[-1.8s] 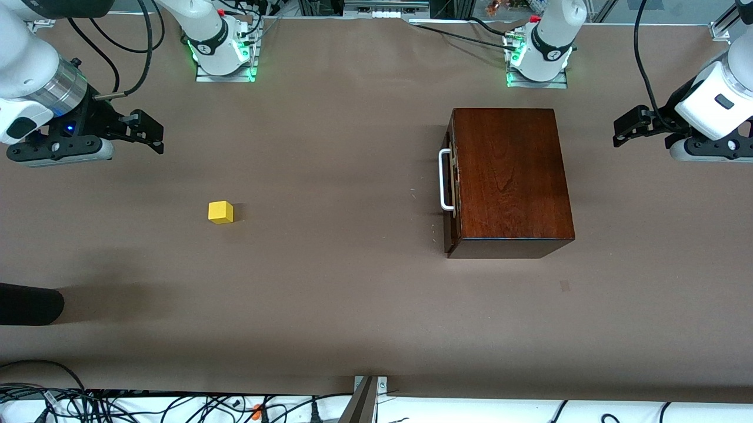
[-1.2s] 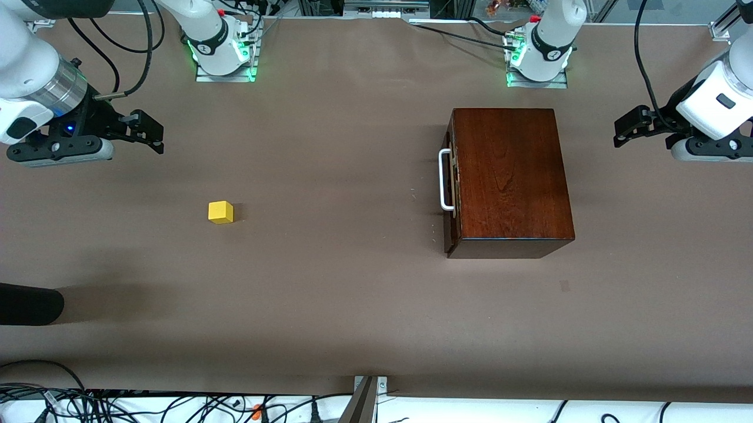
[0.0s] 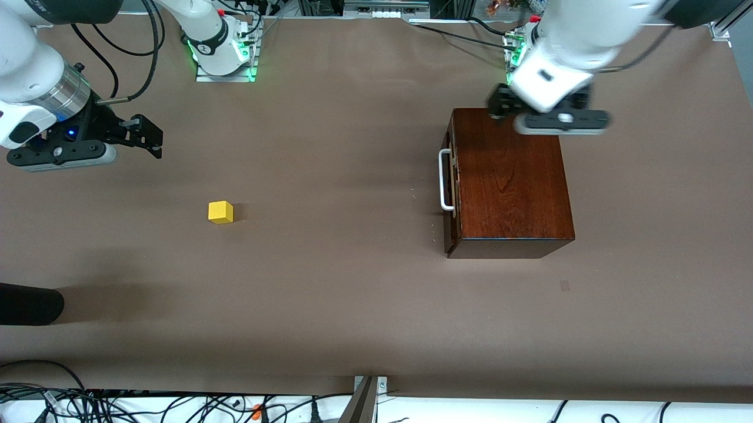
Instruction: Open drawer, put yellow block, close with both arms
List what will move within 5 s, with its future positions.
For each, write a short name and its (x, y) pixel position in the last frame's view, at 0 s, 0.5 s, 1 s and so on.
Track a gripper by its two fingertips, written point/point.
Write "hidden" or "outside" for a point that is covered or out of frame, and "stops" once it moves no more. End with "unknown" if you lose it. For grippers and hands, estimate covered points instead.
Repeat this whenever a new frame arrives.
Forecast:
wooden drawer with white handle: (500, 181) (500, 181) (500, 181) (500, 181) (500, 181) (498, 181) (494, 181) (490, 181) (479, 181) (466, 181) (453, 181)
robot's left gripper: (493, 121)/(539, 121) (427, 114)/(471, 111) (411, 149)/(450, 145) (413, 168)/(448, 166) (418, 173)/(450, 172) (417, 177)/(449, 175) (412, 178)/(444, 175) (404, 177)/(435, 173) (391, 177)/(422, 174) (377, 176)/(408, 173) (364, 177)/(396, 173)

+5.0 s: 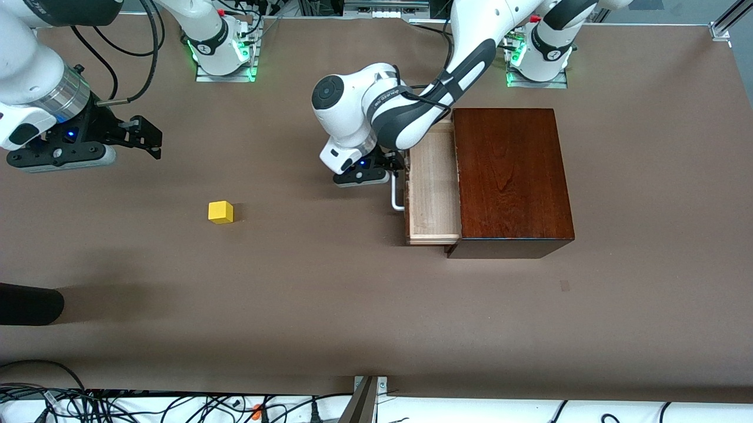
yellow block: (220, 211) (220, 211) (220, 211) (220, 211) (220, 211) (220, 211) (222, 213) (249, 214) (325, 191) (390, 165) (420, 162)
wooden drawer with white handle: (452, 181) (438, 181) stops
robot's left gripper: (363, 177)/(394, 174) (349, 175)/(380, 172) (357, 173)/(394, 167) (444, 187)/(486, 179) (515, 187)/(558, 182) (598, 157)/(644, 160) (611, 147)/(657, 152) stops
robot's right gripper: (109, 160)/(157, 155) (111, 166)/(158, 162) (110, 171)/(155, 167) (144, 196)/(183, 190) (179, 209)/(212, 204) (198, 216)/(228, 212) (210, 213)/(227, 212) (234, 220)/(251, 212) (312, 202)/(325, 186) (395, 167)/(401, 148) (422, 171)/(424, 153)

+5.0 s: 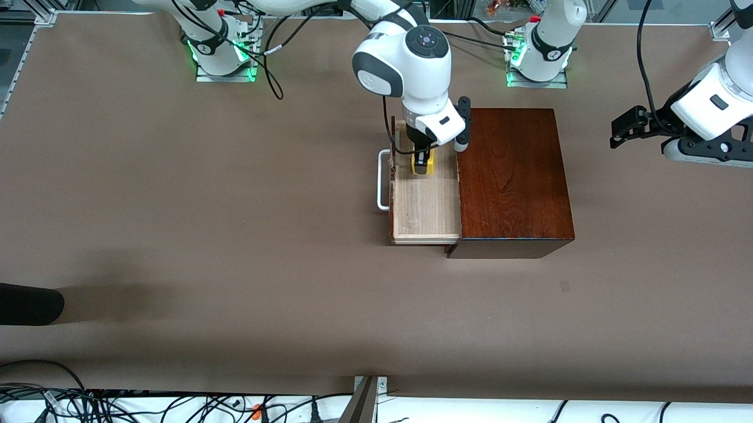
robot's left gripper: (613, 144)/(661, 149) (616, 143)/(664, 149) (616, 142)/(666, 148) (620, 142)/(670, 148) (613, 142)/(663, 149) (529, 132)/(574, 150) (412, 109)/(439, 140) (366, 122)/(368, 156) (367, 152)/(364, 184) (375, 157)/(372, 188) (388, 156)/(386, 188)
robot's right gripper: (421, 171)/(423, 154) (415, 178)/(416, 161) (414, 178)/(413, 162) (416, 182)/(416, 154) (390, 181)/(402, 148) (215, 211)/(257, 177) (106, 160)/(155, 145) (104, 159)/(151, 152) (94, 162)/(143, 156) stops

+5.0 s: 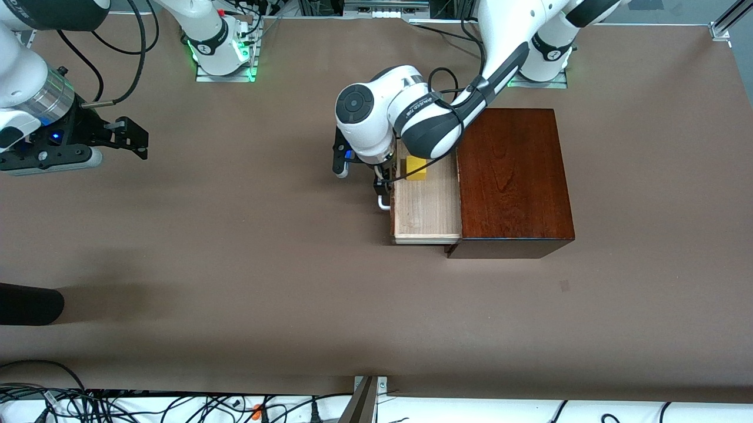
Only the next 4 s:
yellow block: (415, 168) (433, 168) (452, 168) hidden hidden hidden hidden hidden hidden
wooden drawer with white handle: (438, 181) (457, 181) (478, 181) (494, 181) stops
robot's left gripper: (389, 156)/(387, 188) (406, 158)/(406, 190) (427, 159)/(429, 192) (450, 163)/(454, 196) (432, 159)/(441, 190) (400, 141)/(425, 166) (463, 149)/(508, 162) (533, 167)/(582, 168) (599, 162)/(646, 163)

